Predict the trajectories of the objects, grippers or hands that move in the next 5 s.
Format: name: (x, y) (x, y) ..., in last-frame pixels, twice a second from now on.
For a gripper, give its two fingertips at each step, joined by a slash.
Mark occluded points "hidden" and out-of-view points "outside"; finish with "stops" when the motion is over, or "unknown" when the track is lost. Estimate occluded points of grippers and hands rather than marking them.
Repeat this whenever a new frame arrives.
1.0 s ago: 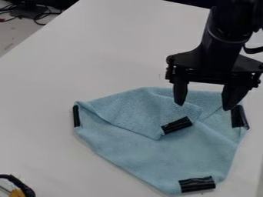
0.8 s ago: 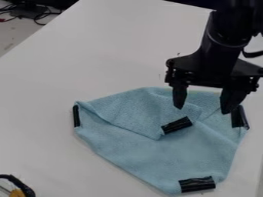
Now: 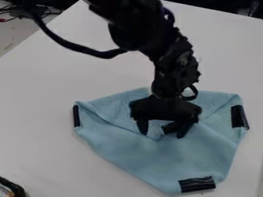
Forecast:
light blue cloth with black tape: (161, 139) (161, 139) (161, 139) (161, 139) (161, 139) (161, 139) (161, 139) (161, 139) (161, 138) (165, 126) (166, 103)
black robot gripper: (144, 135)/(180, 138) (150, 129)/(177, 131) (157, 130)/(166, 132) (155, 128)/(177, 131) (152, 125)/(189, 129) (152, 137)/(188, 139) (157, 141)/(182, 144) (163, 142)/(173, 144) (167, 135)/(174, 136) (168, 108)/(175, 109) (159, 79)/(164, 80)

